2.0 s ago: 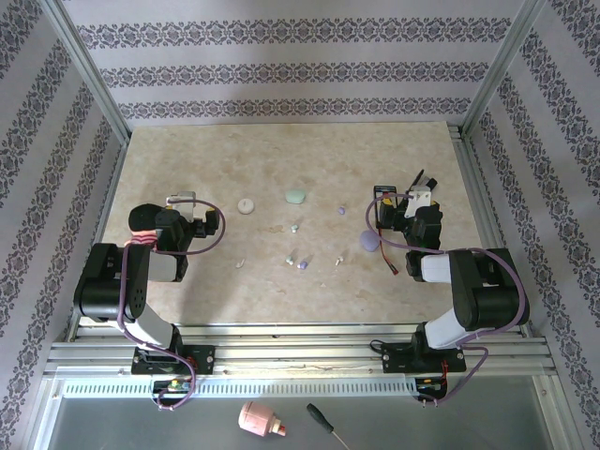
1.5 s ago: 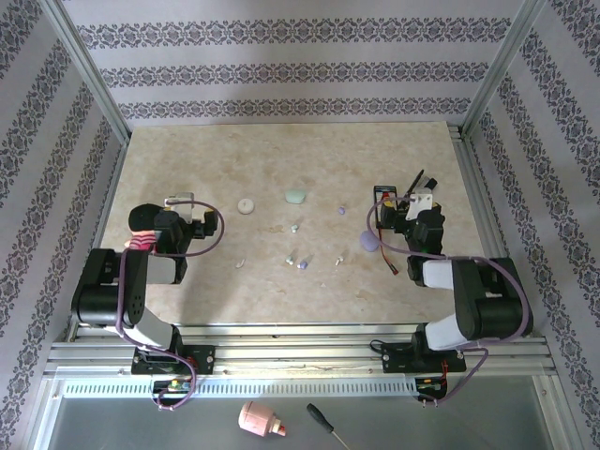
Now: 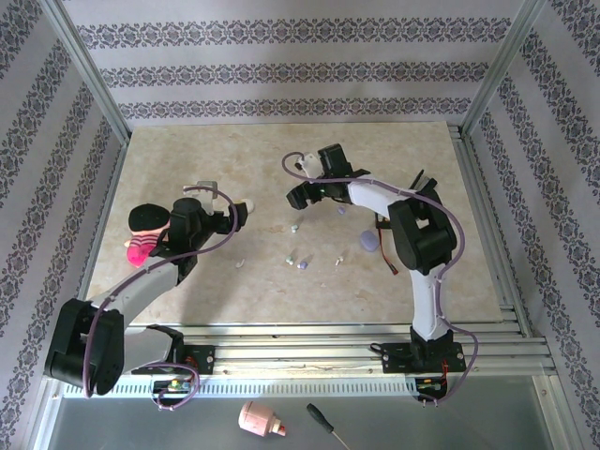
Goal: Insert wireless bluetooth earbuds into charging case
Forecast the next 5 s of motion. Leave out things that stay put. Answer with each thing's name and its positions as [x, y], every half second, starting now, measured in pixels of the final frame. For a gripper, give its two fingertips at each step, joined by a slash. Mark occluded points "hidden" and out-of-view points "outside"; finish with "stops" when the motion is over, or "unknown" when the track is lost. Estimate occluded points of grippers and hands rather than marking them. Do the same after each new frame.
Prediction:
mint green charging case: hidden hidden hidden hidden [297, 212] [297, 221] [297, 230] [298, 235] [299, 233] stops
robot's left gripper: [212, 200]/[243, 202] [219, 205]/[248, 207] [220, 204]/[249, 207] [222, 203]/[251, 206] [264, 211]/[284, 233] [288, 222]/[296, 248] [300, 233]/[301, 251] [301, 238]/[301, 249] stops
robot's right gripper: [289, 195]/[309, 180] [289, 197]/[305, 185] [288, 200]/[299, 192] [292, 201]/[299, 195] [303, 210]/[308, 203] [304, 226]/[307, 218] [302, 240]/[304, 233] [303, 243]/[304, 236] [301, 242]/[305, 226] [305, 231]/[311, 216] [306, 228]/[313, 212]

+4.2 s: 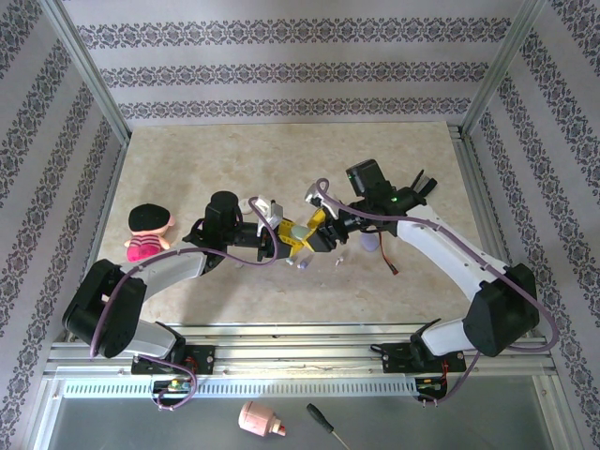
mint green charging case: [299, 232] [300, 231] [302, 231] [276, 206] [249, 195] [228, 189] [216, 185] stops
robot's left gripper: [303, 235]/[303, 245] [305, 237]/[304, 247] [302, 234]/[302, 244] [277, 210]/[280, 218] [251, 198]/[257, 205] [221, 189]/[229, 193] stops
robot's right gripper: [303, 239]/[308, 224] [306, 229]/[311, 216] [310, 226]/[320, 206] [329, 210]/[348, 201] [300, 231]/[319, 224] [276, 253]/[290, 242] [280, 258]/[288, 252] [281, 260]/[288, 254] [283, 258]/[290, 253] [285, 260]/[294, 253] [290, 261]/[298, 253]

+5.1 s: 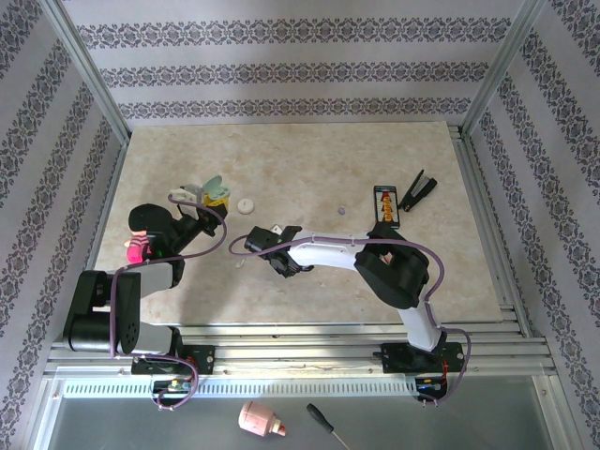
mint green charging case: [216, 188] [213, 188] [209, 188] [206, 189] [207, 190] [211, 191] [228, 197] [244, 203] [259, 207] [272, 209] [277, 210]
mint green earbud: hidden hidden hidden hidden hidden hidden hidden hidden [286, 224] [278, 218] [275, 215]
robot's left gripper: [217, 192]/[226, 197] [214, 192]/[223, 196] [208, 192]/[217, 195] [207, 192]/[216, 195] [207, 193]/[216, 197] [213, 195]/[222, 199] [226, 201]/[234, 206] [246, 206]/[254, 213] [263, 209]/[269, 218] [278, 213]/[284, 222] [279, 211]/[285, 220]
robot's right gripper: [289, 261]/[298, 253] [284, 258]/[292, 251] [285, 260]/[291, 254] [287, 259]/[292, 254] [288, 259]/[292, 255] [290, 246]/[294, 244] [291, 240]/[294, 241] [290, 221]/[292, 222] [290, 210]/[290, 212] [275, 209]/[276, 211] [276, 208]/[277, 209]

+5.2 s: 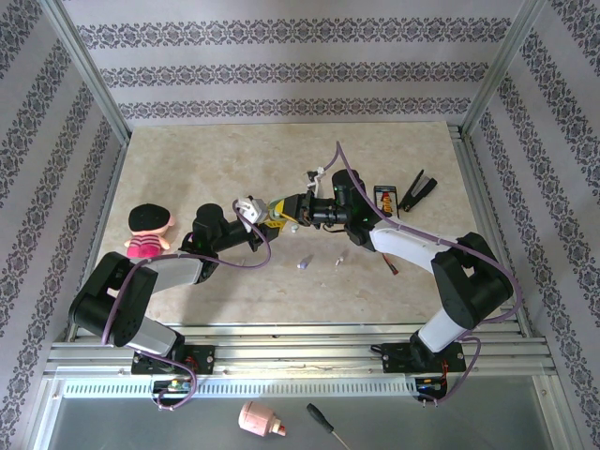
mint green charging case: [277, 210] [278, 209] [279, 208] [280, 207] [280, 206] [280, 205] [279, 203] [273, 199] [250, 194] [240, 194] [236, 194]
mint green earbud: [275, 215] [276, 214] [276, 213] hidden hidden hidden hidden [268, 202] [248, 200] [238, 199] [234, 200]
robot's left gripper: [280, 211]/[285, 220] [280, 211]/[285, 220] [281, 211]/[287, 220] [283, 209]/[288, 218] [283, 208]/[288, 217] [283, 207]/[288, 216] [283, 205]/[288, 213] [278, 200]/[284, 209] [255, 198]/[262, 205] [238, 196]/[246, 201] [239, 198]/[246, 203]
robot's right gripper: [276, 208]/[277, 208] [274, 208]/[276, 209] [276, 208]/[280, 209] [275, 206]/[277, 207] [274, 205]/[277, 205] [275, 206]/[280, 206] [276, 204]/[284, 204] [300, 205]/[311, 204] [307, 220]/[321, 221] [287, 228]/[303, 223] [288, 229]/[304, 223]

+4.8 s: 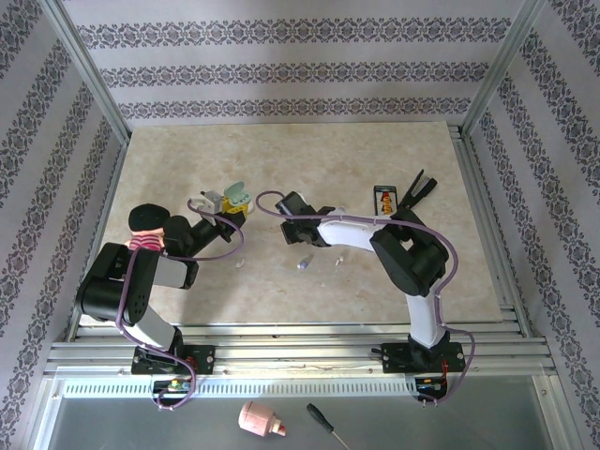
mint green charging case: [236, 194] [236, 194] [226, 189] [213, 183] [210, 183] [212, 184] [220, 185] [227, 186] [238, 190] [250, 196] [252, 199]
mint green earbud: [234, 200] [234, 200] [224, 195] [212, 190] [210, 189] [211, 190] [219, 191] [226, 192] [237, 196] [247, 202] [248, 204]
robot's left gripper: [238, 198]/[246, 203] [239, 197]/[246, 203] [238, 197]/[245, 202] [213, 186]/[222, 190] [211, 187]/[220, 191] [212, 188]/[221, 191] [213, 189]/[222, 192] [222, 191]/[230, 195] [242, 195]/[248, 202] [254, 200]/[257, 208] [256, 204]/[259, 212]
robot's right gripper: [289, 229]/[304, 223] [292, 229]/[307, 222] [303, 225]/[319, 219] [282, 223]/[293, 217] [288, 224]/[295, 218] [290, 227]/[296, 222] [292, 227]/[296, 224] [297, 219]/[301, 217] [280, 203]/[285, 202] [262, 202]/[266, 201] [256, 197]/[259, 196]

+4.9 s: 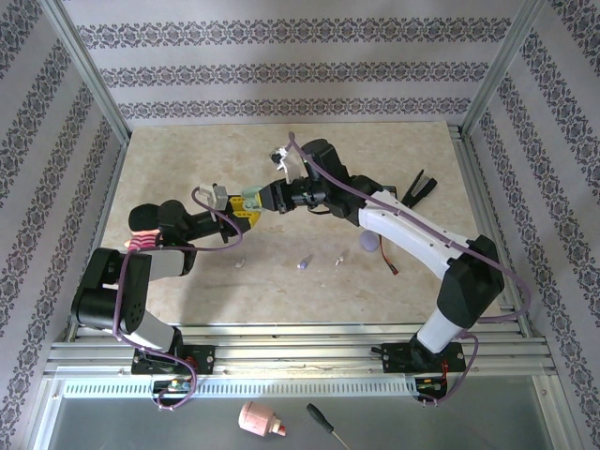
mint green charging case: [252, 199] [253, 199] [254, 198] [254, 198] [255, 199] [253, 199] [253, 199] [255, 198] [256, 198] [269, 198] [289, 192]
robot's left gripper: [256, 203]/[259, 212] [256, 204]/[259, 212] [257, 203]/[259, 212] [256, 202]/[259, 211] [257, 203]/[260, 212] [256, 203]/[259, 212] [253, 198]/[258, 207] [254, 196]/[259, 205] [258, 196]/[262, 205] [252, 189]/[266, 212] [267, 202]/[284, 231]
robot's right gripper: [256, 195]/[260, 194] [256, 199]/[260, 197] [259, 198]/[263, 196] [258, 201]/[271, 196] [260, 177]/[279, 177] [256, 185]/[275, 185] [261, 194]/[278, 196] [260, 187]/[267, 196] [258, 191]/[260, 196] [267, 191]/[269, 195] [292, 183]/[295, 187]

